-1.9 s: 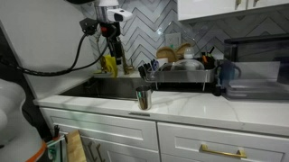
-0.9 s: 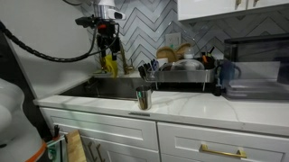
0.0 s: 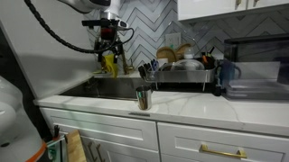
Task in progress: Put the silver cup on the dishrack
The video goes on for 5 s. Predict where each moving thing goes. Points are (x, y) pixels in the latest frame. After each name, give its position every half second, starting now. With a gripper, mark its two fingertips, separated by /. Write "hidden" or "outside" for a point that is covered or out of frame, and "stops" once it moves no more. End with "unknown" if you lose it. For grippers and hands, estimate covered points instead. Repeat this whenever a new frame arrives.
gripper: (115, 63)/(101, 62) (115, 63)/(101, 62) (114, 69)/(98, 69) (122, 77)/(104, 80) (123, 77)/(104, 80) (131, 81)/(112, 85) (134, 81)/(117, 87) (136, 85)/(120, 91) (141, 89)/(126, 97) (143, 92)/(129, 101) (146, 93)/(133, 102)

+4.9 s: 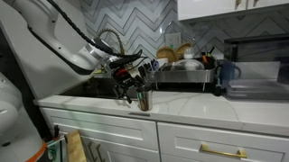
silver cup: (145, 99) (145, 99) (145, 99) (145, 99) (145, 99) (145, 99) (146, 98) (146, 97) (144, 94) (139, 82) (135, 73)
gripper: (146, 93)/(132, 102) (148, 94)/(134, 103) (149, 95)/(136, 103) (151, 97)/(139, 106) (151, 97)/(140, 106) (151, 98)/(141, 107) (152, 99)/(142, 107) (152, 100)/(144, 107) (150, 97)/(142, 103) (143, 85)/(136, 92) (136, 72)/(131, 79)

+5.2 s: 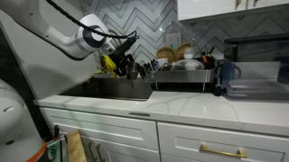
silver cup: (133, 71) (132, 69) (129, 66) (128, 63) (128, 59) (129, 55) (130, 55) (130, 56) hidden hidden hidden
gripper: (135, 72)/(130, 79) (134, 70)/(129, 77) (130, 65)/(124, 71) (127, 60)/(121, 67) (126, 58)/(119, 64) (127, 51)/(120, 57) (127, 50)/(120, 57) (128, 50)/(121, 55) (130, 50)/(122, 55) stops

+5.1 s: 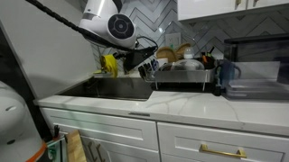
gripper: (131, 51)/(122, 57) (132, 53)/(123, 58) (132, 55)/(123, 60) (133, 57)/(125, 62) (133, 56)/(125, 61) (134, 57)/(126, 62) (134, 57)/(126, 63) (135, 58)/(127, 63) (136, 58)/(128, 64) (138, 59)/(130, 64) (138, 59)/(131, 65)

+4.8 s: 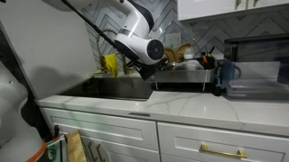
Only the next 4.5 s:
gripper: (138, 59)/(130, 64) (139, 61)/(131, 66) (139, 62)/(131, 67) (139, 62)/(131, 67) (145, 66)/(134, 72) (146, 68)/(134, 74) (142, 65)/(130, 71) (138, 62)/(125, 67) (133, 62)/(121, 66) (131, 57)/(122, 61)

